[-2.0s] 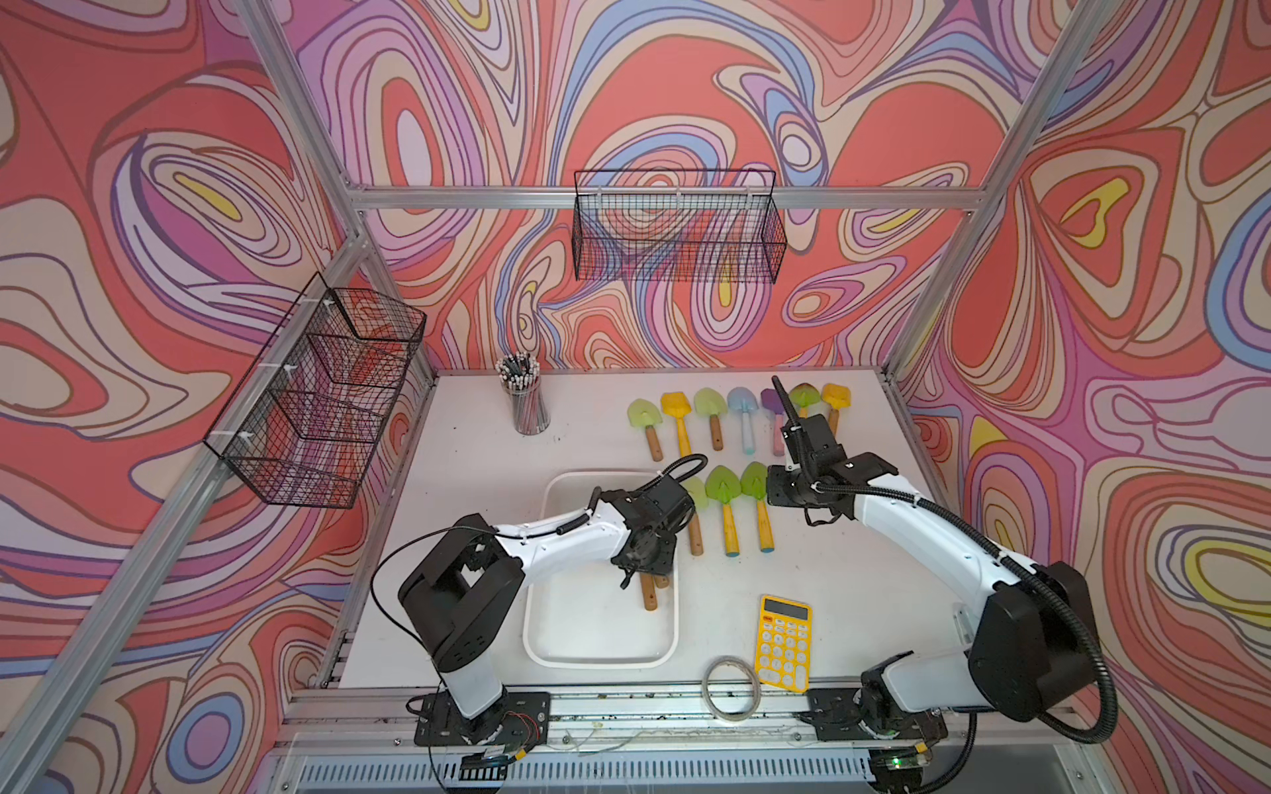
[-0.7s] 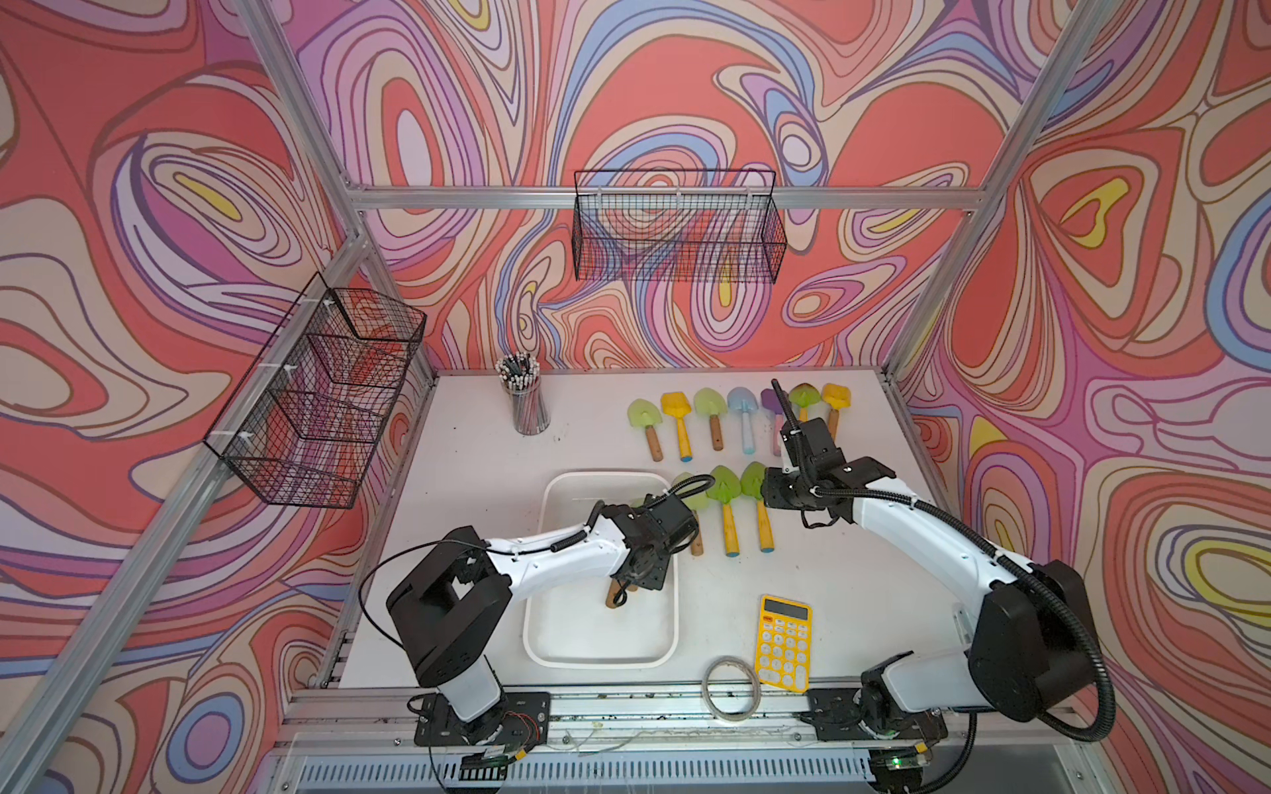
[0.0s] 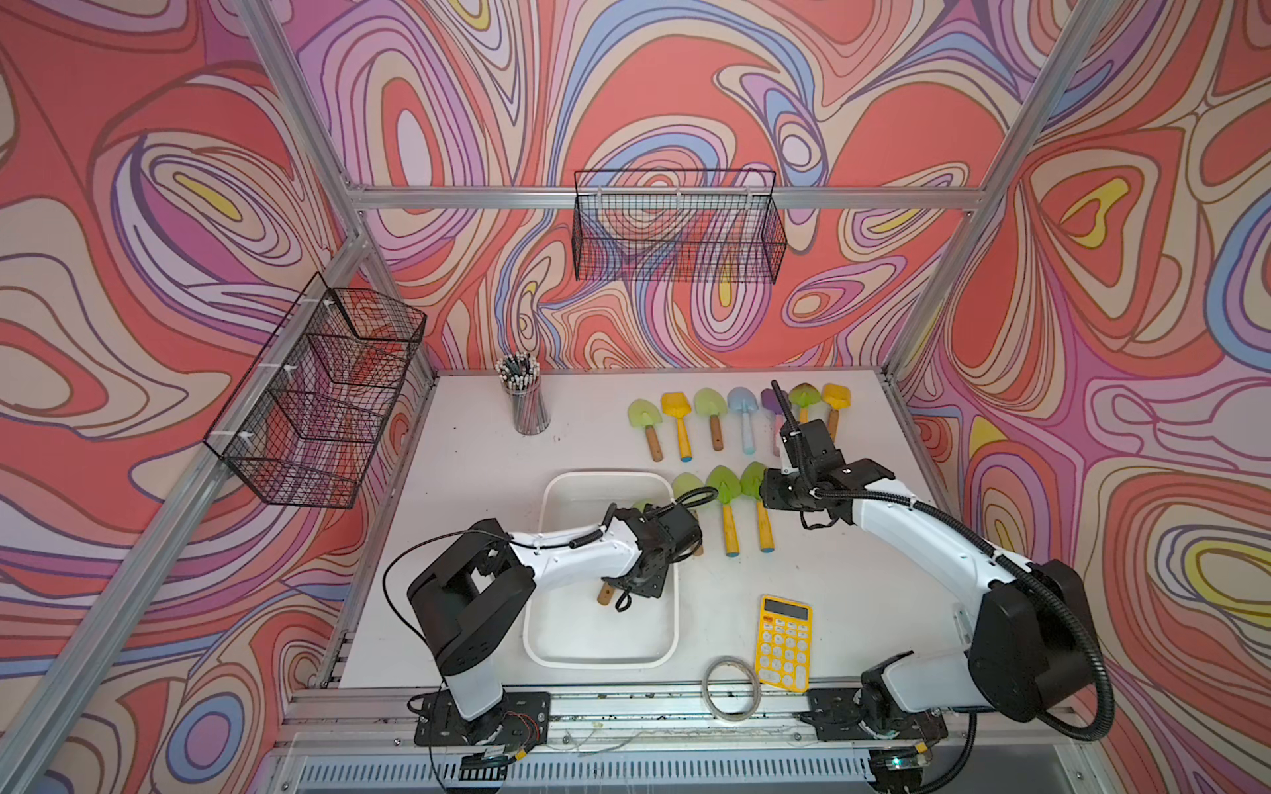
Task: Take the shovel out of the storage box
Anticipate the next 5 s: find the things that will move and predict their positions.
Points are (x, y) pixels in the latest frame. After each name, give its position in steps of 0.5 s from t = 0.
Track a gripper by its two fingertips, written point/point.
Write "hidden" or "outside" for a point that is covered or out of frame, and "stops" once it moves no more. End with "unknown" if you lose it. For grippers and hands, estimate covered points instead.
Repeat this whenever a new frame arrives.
light green shovel with wooden handle: (645, 544) (644, 521) (643, 491) (646, 462) (677, 444) (685, 439) (692, 441) (699, 443) (703, 442) (720, 439) (751, 451)
robot's left gripper: (625, 576)/(640, 581) (624, 575)/(635, 579) (621, 543)/(632, 543) (646, 515)/(655, 513) (679, 499)/(684, 496) (687, 494)/(691, 491) (703, 500)/(707, 497) (702, 502)/(706, 499) (669, 513)/(686, 506) (601, 534)/(632, 534) (579, 545)/(612, 547)
robot's right gripper: (761, 491)/(780, 492) (761, 492)/(780, 493) (747, 485)/(766, 487) (712, 465)/(721, 470) (704, 458)/(704, 462) (702, 456)/(697, 460) (696, 460)/(691, 464) (693, 462)/(691, 463) (692, 463)/(691, 465) (712, 449)/(717, 451) (758, 463)/(767, 464)

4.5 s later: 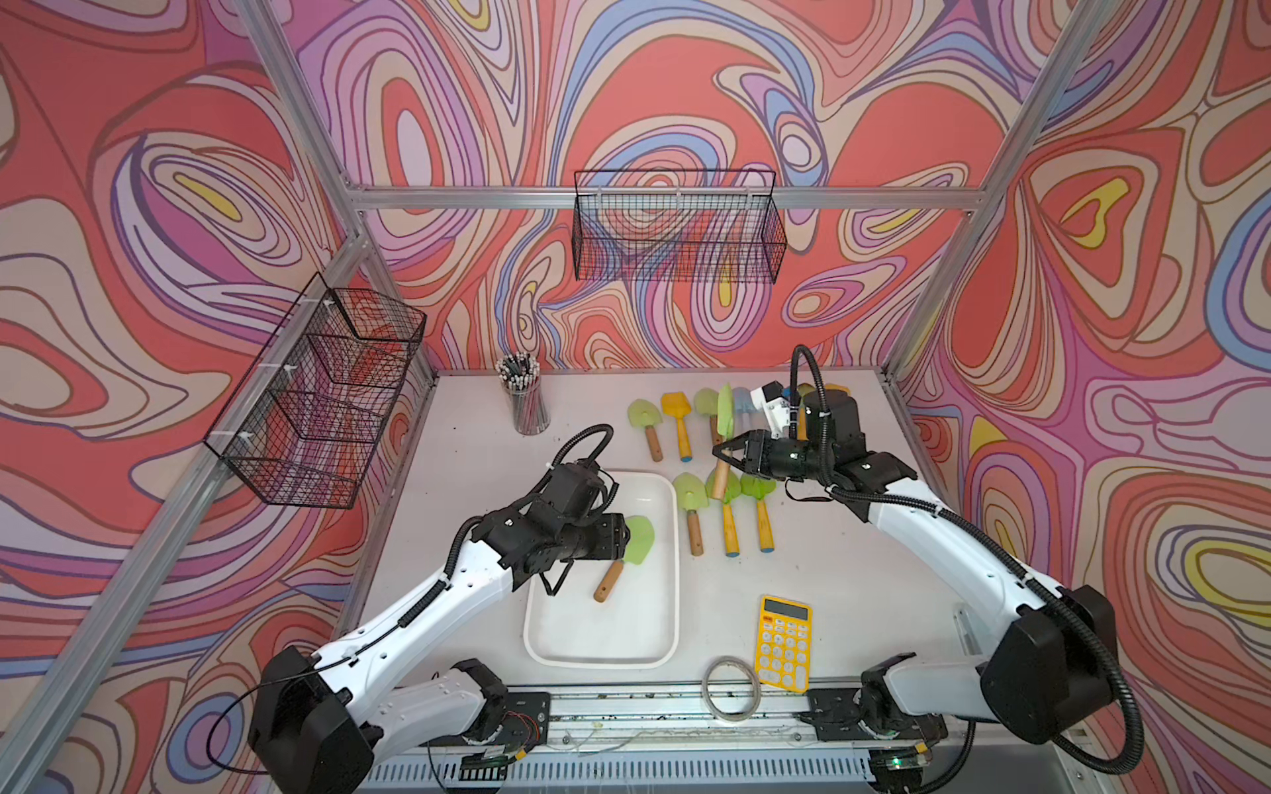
light green shovel with wooden handle: (723, 439) (753, 452) (782, 470) (794, 495) (792, 504) stops
light green shovel with wooden handle: (626, 558) (626, 558) (626, 558) (626, 558) (626, 558) (626, 558) hidden hidden hidden (628, 554) (640, 520)
robot's left gripper: (598, 535)/(629, 535) (579, 546)/(611, 548) (585, 560)/(617, 565) (582, 567)/(614, 572) (581, 568)/(612, 573) (581, 568)/(612, 573) (582, 573)/(612, 578) (583, 585)/(612, 593) (592, 582)/(616, 593) (599, 590)/(606, 593) (615, 565)/(626, 567)
robot's right gripper: (715, 450)/(720, 452) (761, 464)/(769, 464) (778, 479)/(788, 480) (792, 500)/(801, 501) (788, 506)/(797, 508) (787, 508)/(796, 510) (790, 493)/(806, 497) (794, 472)/(811, 476) (790, 479)/(807, 484) (791, 478)/(807, 483) (776, 469)/(790, 473)

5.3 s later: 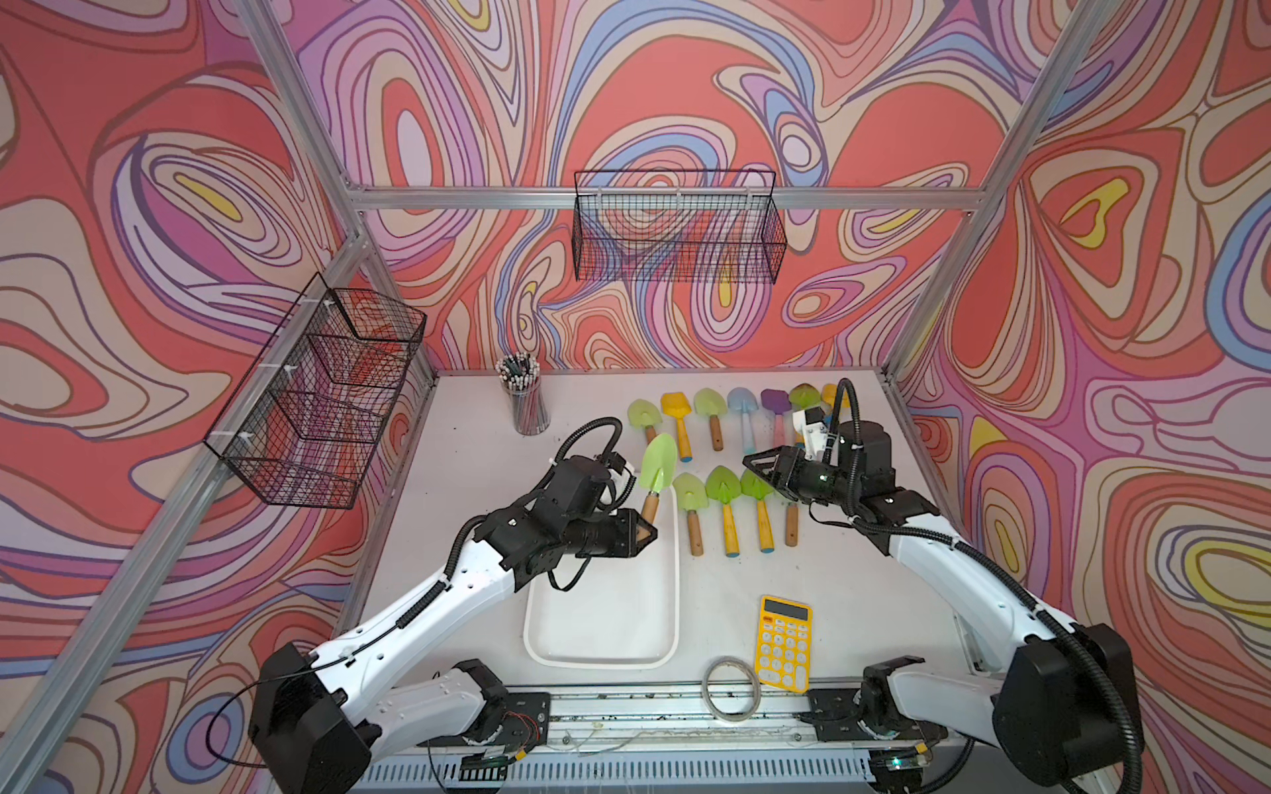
light green shovel with wooden handle: (655, 480) (689, 447) (700, 436) (701, 435) (700, 436) (699, 439) (731, 422) (788, 452) (817, 479) (834, 497) (832, 494)
robot's left gripper: (645, 534)/(655, 534) (689, 505)/(695, 502) (705, 490)/(709, 487) (706, 495)/(709, 491) (707, 491)/(710, 488) (704, 498)/(709, 494) (649, 507)/(673, 501) (599, 519)/(632, 515) (585, 527)/(617, 522) (579, 530)/(611, 524) (574, 534)/(607, 528)
robot's right gripper: (745, 459)/(754, 467) (730, 443)/(730, 449) (709, 453)/(707, 457) (703, 446)/(698, 450) (699, 445)/(694, 449) (691, 453)/(688, 456) (714, 430)/(715, 433) (781, 460)/(790, 463) (822, 492)/(832, 494) stops

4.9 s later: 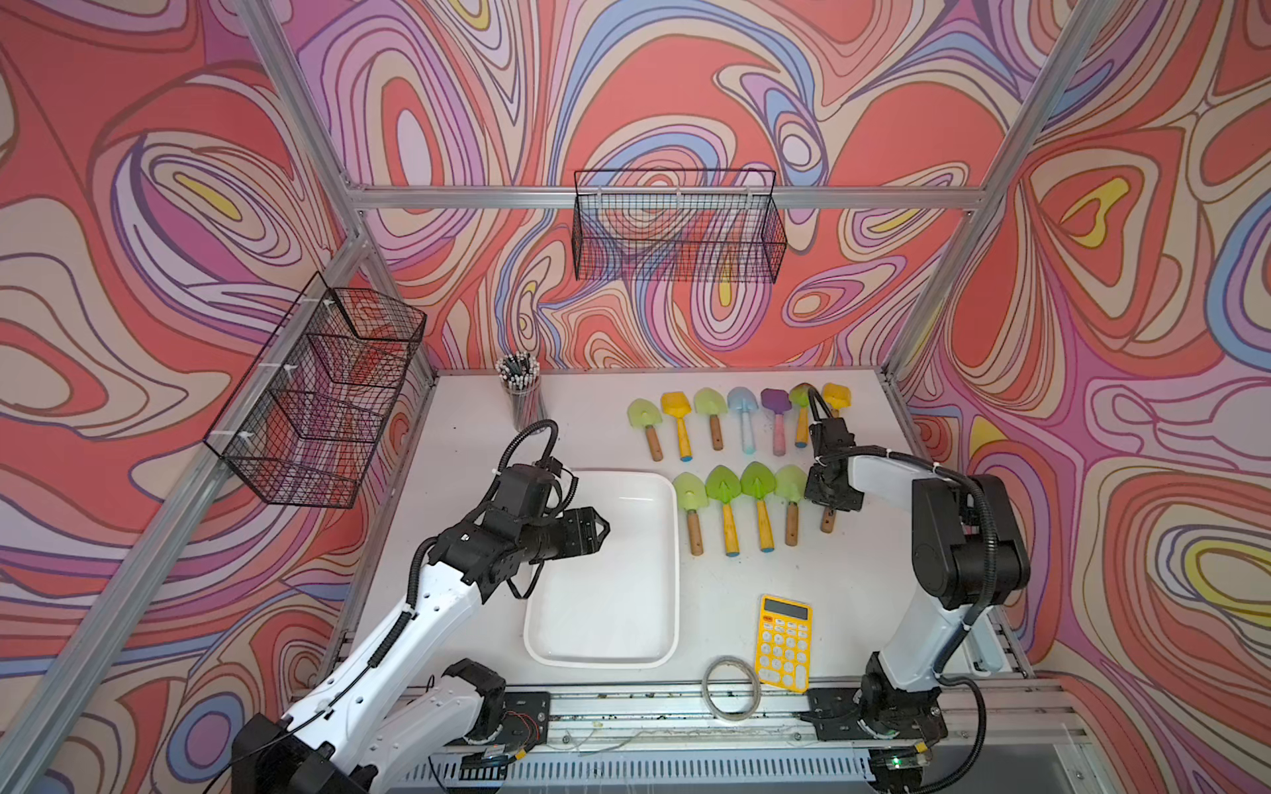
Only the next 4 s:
robot's left gripper: (575, 534)/(608, 528) (570, 533)/(603, 527) (532, 517)/(573, 504) (471, 483)/(518, 459) (444, 524)/(493, 498) (462, 513)/(510, 499) (485, 487)/(532, 482) stops
robot's right gripper: (828, 499)/(837, 501) (826, 496)/(839, 499) (823, 466)/(855, 477) (818, 433)/(858, 449) (807, 451)/(853, 464) (806, 458)/(853, 463) (798, 467)/(842, 467) stops

